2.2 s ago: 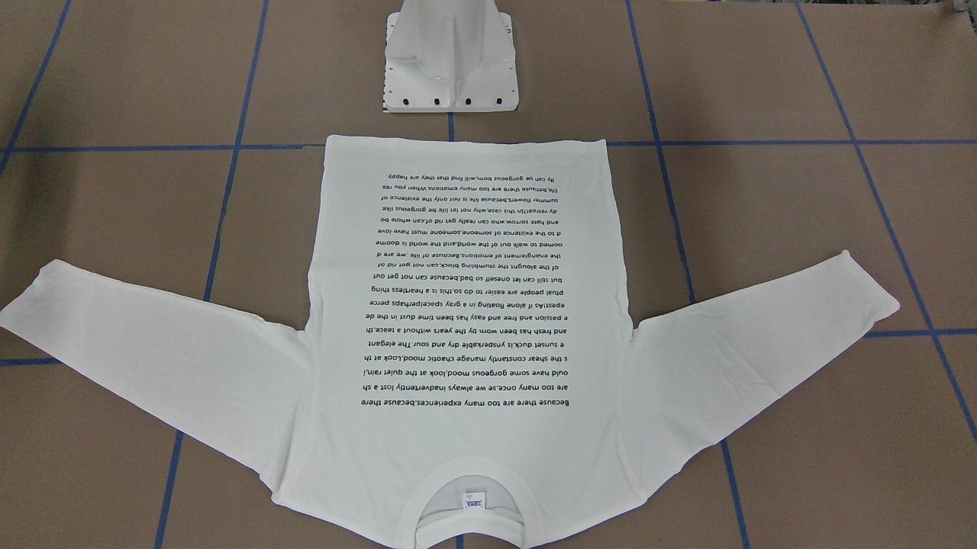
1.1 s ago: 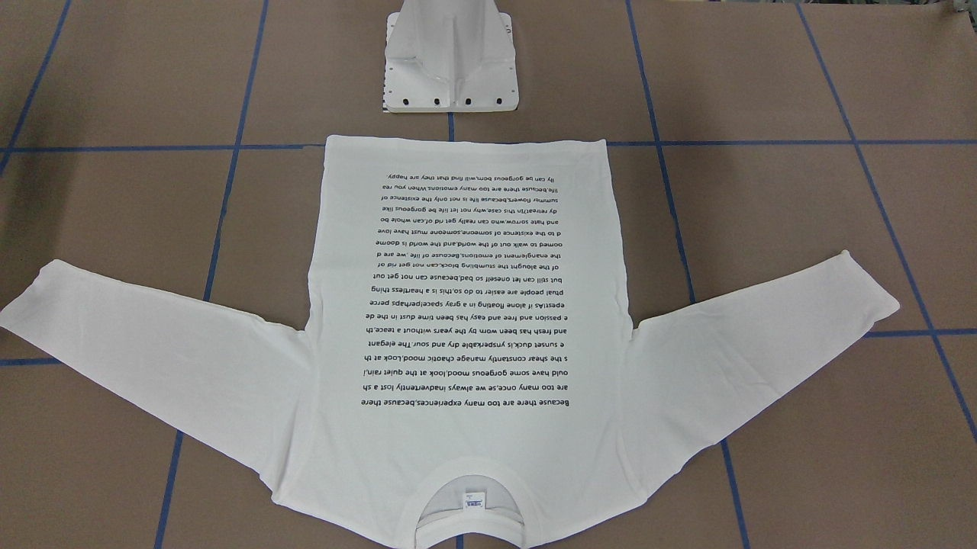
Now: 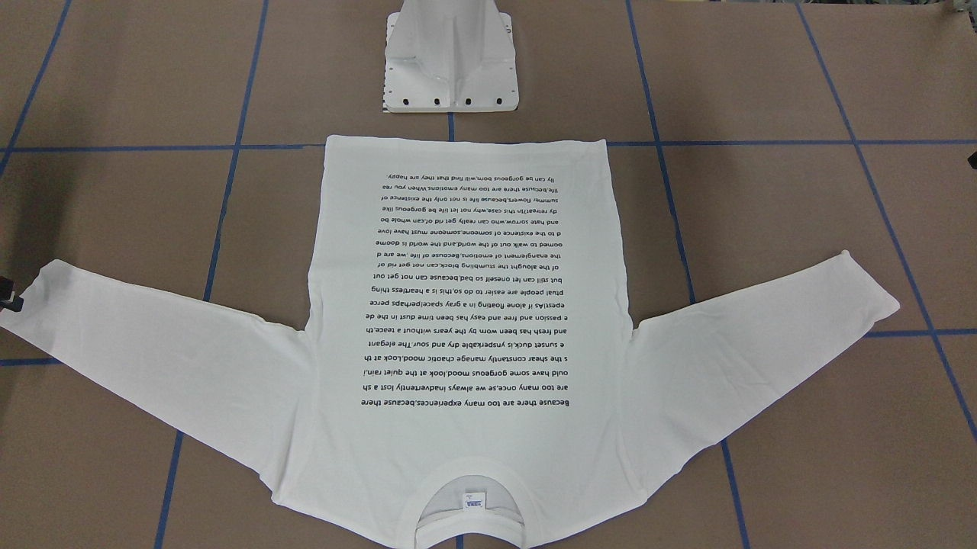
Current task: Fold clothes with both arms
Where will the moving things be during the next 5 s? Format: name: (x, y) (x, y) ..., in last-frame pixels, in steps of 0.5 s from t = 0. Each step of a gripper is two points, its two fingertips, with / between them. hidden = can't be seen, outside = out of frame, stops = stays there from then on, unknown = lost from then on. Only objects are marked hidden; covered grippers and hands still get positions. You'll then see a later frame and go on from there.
white long-sleeved shirt with text: (466, 351) (466, 351) (466, 351) (471, 351) (482, 352) (492, 352) (499, 351) (506, 350) stops
robot's right gripper: (20, 307)/outside (33, 314)/outside (22, 316)/(6, 318) (22, 317)/(20, 317) (100, 304)/(98, 304) (304, 316)/(302, 316) (496, 323)/(495, 322) (578, 307)/(577, 307) (593, 303)/(592, 302) (604, 295)/(603, 294) (618, 300)/(591, 296)

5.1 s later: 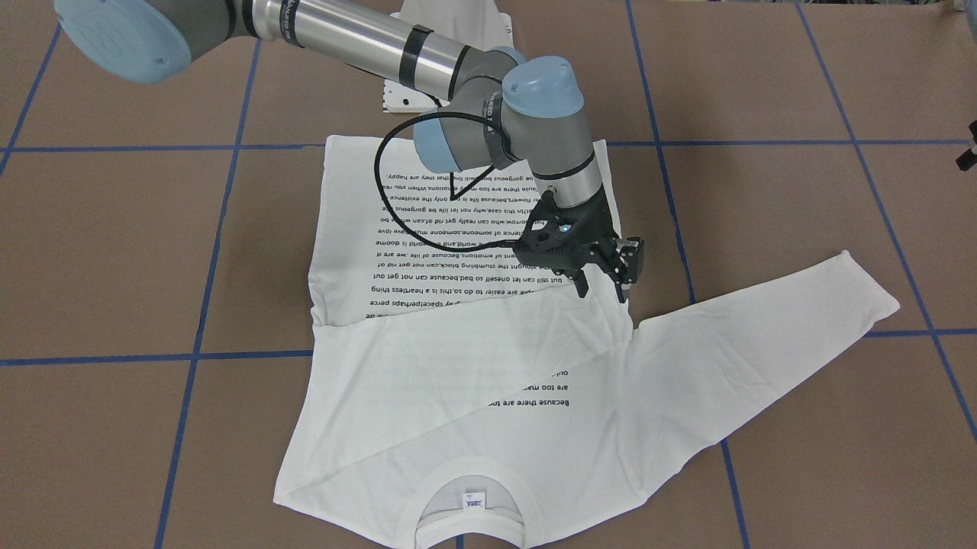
robot's left gripper: outside/(960, 168) outside/(949, 217) (964, 290)/(916, 277) (902, 294)/(862, 284) (893, 292)/(858, 284) (890, 291)/(860, 284) (886, 290)/(862, 285) (871, 290)/(871, 290) (876, 299)/(874, 299) (912, 320)/(881, 316) (913, 316)/(882, 313)
robot's right gripper: (622, 300)/(587, 295) (603, 311)/(550, 299) (511, 293)/(465, 283) (442, 286)/(400, 275) (437, 286)/(396, 274) (438, 284)/(396, 272) (437, 281)/(395, 270) stops

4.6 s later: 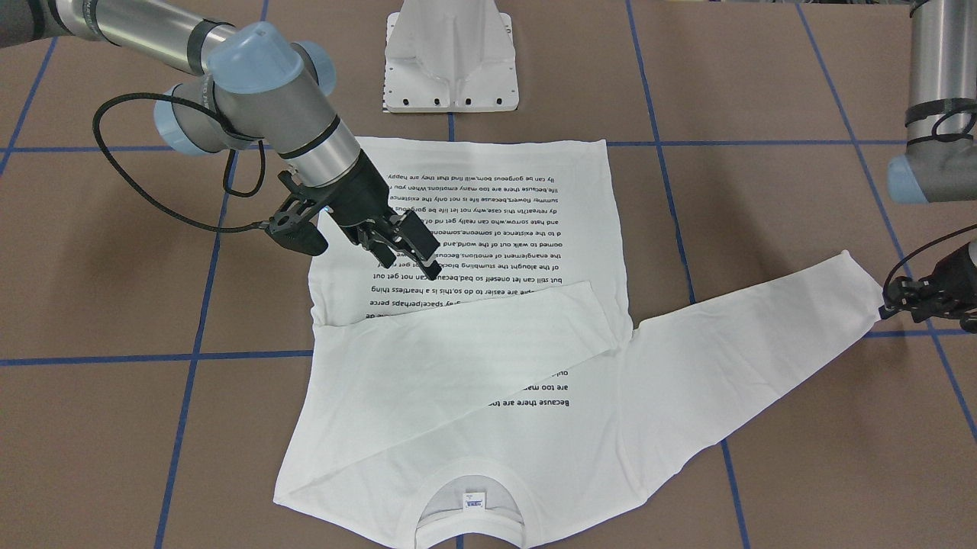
white long-sleeved shirt with text: (511, 349) (511, 349) (511, 349) (511, 349) (511, 349) (511, 349) (511, 349) (508, 350) (505, 350) (497, 350) (481, 347)
robot's left gripper: (913, 319)/(882, 315) (913, 315)/(882, 312) (914, 312)/(883, 309) (913, 312)/(883, 309) (902, 304)/(873, 300) (902, 301)/(873, 296) (897, 301)/(873, 297) (880, 299)/(879, 299) (844, 291)/(843, 291) (670, 268)/(670, 268) (467, 257)/(466, 257)
robot's right gripper: (435, 276)/(393, 266) (433, 276)/(392, 265) (433, 276)/(391, 265) (434, 276)/(392, 265) (433, 276)/(392, 265) (434, 273)/(392, 262) (433, 267)/(391, 257) (428, 266)/(387, 255) (411, 263)/(370, 252) (293, 282)/(253, 270) (165, 286)/(125, 276)

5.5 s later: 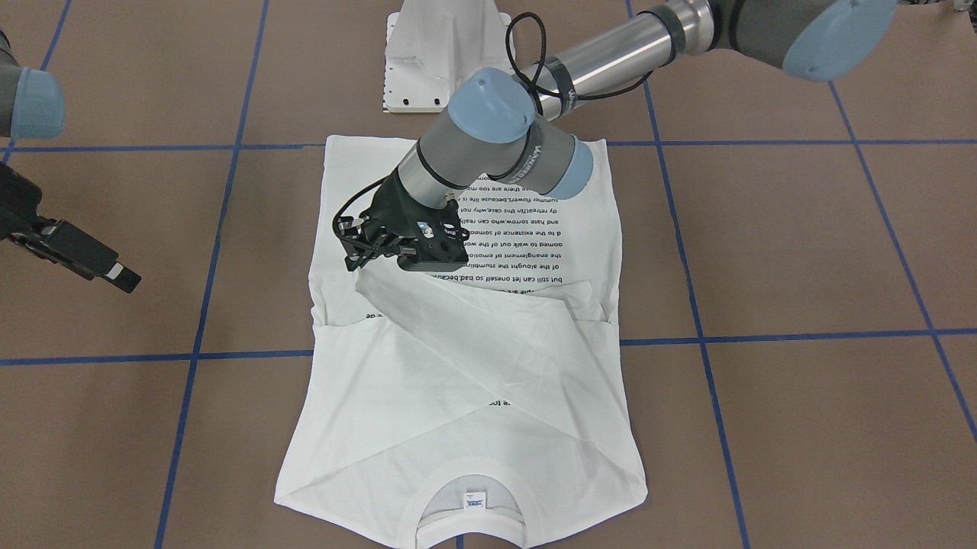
robot's left gripper: (352, 269)/(351, 269) (320, 267)/(319, 267) (326, 269)/(307, 268) (379, 265)/(339, 260) (487, 272)/(449, 263) (549, 281)/(511, 270) (554, 282)/(516, 272) (556, 284)/(518, 274) (556, 284)/(518, 274) (556, 283)/(518, 274) (581, 263)/(545, 256)
robot's right gripper: (136, 286)/(99, 275) (127, 289)/(90, 277) (126, 294)/(90, 281) (215, 265)/(179, 251) (322, 190)/(288, 176) (356, 151)/(321, 136) (352, 151)/(323, 134) (351, 150)/(324, 132) (348, 148)/(327, 134) (338, 144)/(335, 142) (340, 139)/(339, 138)

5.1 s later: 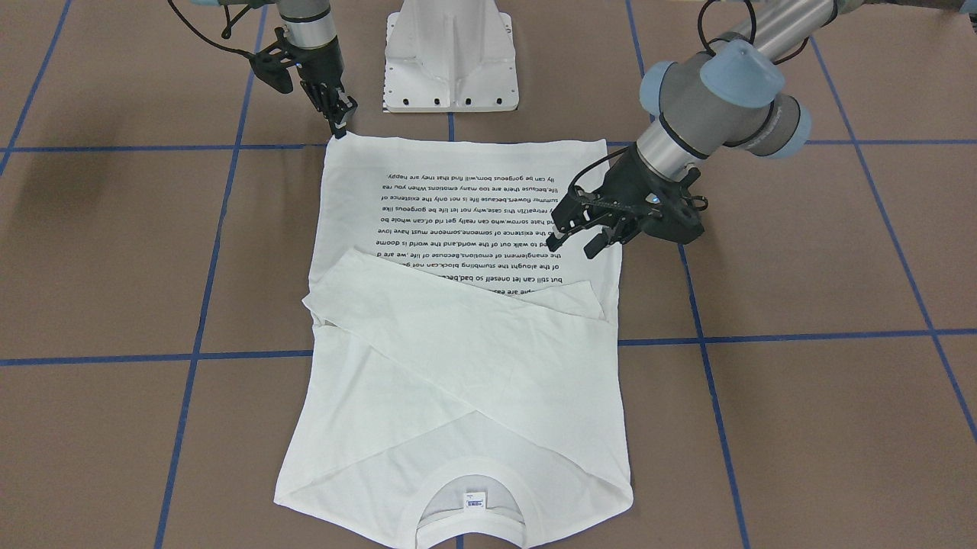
white long-sleeved shirt with text: (464, 345) (464, 345) (464, 345) (464, 345) (464, 344) (464, 344) (464, 343) (465, 328) (465, 309) (466, 305) (469, 336)
robot's left gripper: (584, 255)/(549, 248) (587, 184)/(554, 183) (612, 165)/(580, 170) (617, 152)/(585, 157) (610, 145)/(580, 150) (604, 148)/(587, 151) (594, 144)/(594, 144) (576, 106)/(576, 106) (565, 69)/(565, 69) (572, 80)/(572, 80) (591, 203)/(591, 203)
robot's right gripper: (340, 138)/(339, 137) (342, 136)/(341, 135) (342, 137)/(341, 137) (342, 138)/(341, 137) (341, 137)/(341, 137) (343, 137)/(342, 136) (344, 136)/(343, 135) (338, 117)/(337, 117) (323, 95)/(322, 94) (316, 108)/(315, 108) (320, 185)/(319, 185)

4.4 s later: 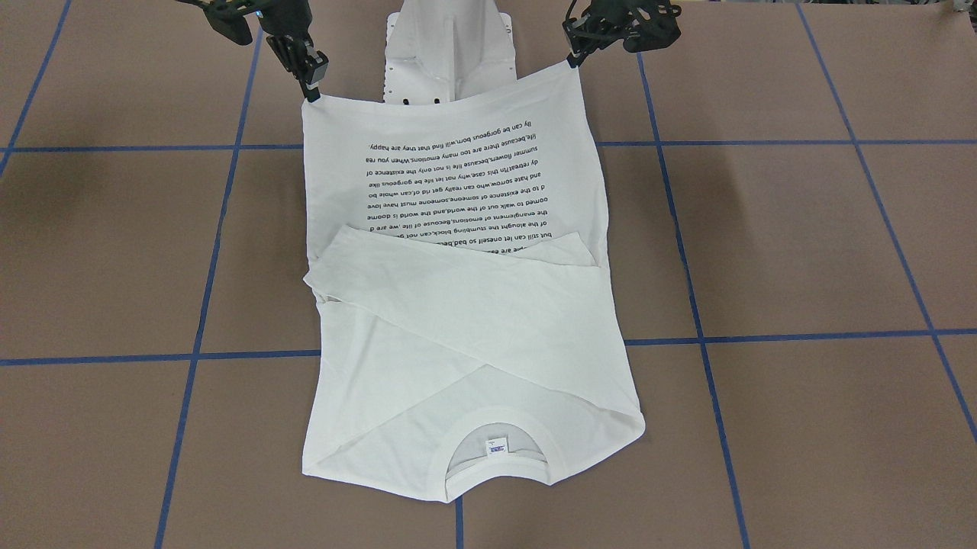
white long-sleeved shirt with text: (466, 296) (468, 327) (470, 353) (471, 363) (472, 374) stops
robot's left gripper: (570, 68)/(570, 69) (582, 164)/(582, 164) (623, 271)/(622, 271) (659, 342)/(658, 342) (660, 406)/(659, 406) (658, 425)/(658, 425) (655, 427)/(655, 427) (665, 426)/(649, 429) (687, 433)/(667, 437) (687, 429)/(667, 431) (689, 426)/(668, 429)
robot's right gripper: (314, 102)/(313, 101) (321, 158)/(320, 157) (307, 254)/(306, 253) (302, 336)/(300, 336) (298, 407)/(296, 406) (294, 431)/(293, 430) (292, 437)/(291, 436) (298, 442)/(294, 438) (311, 442)/(280, 418) (316, 339)/(289, 318) (330, 287)/(305, 266)

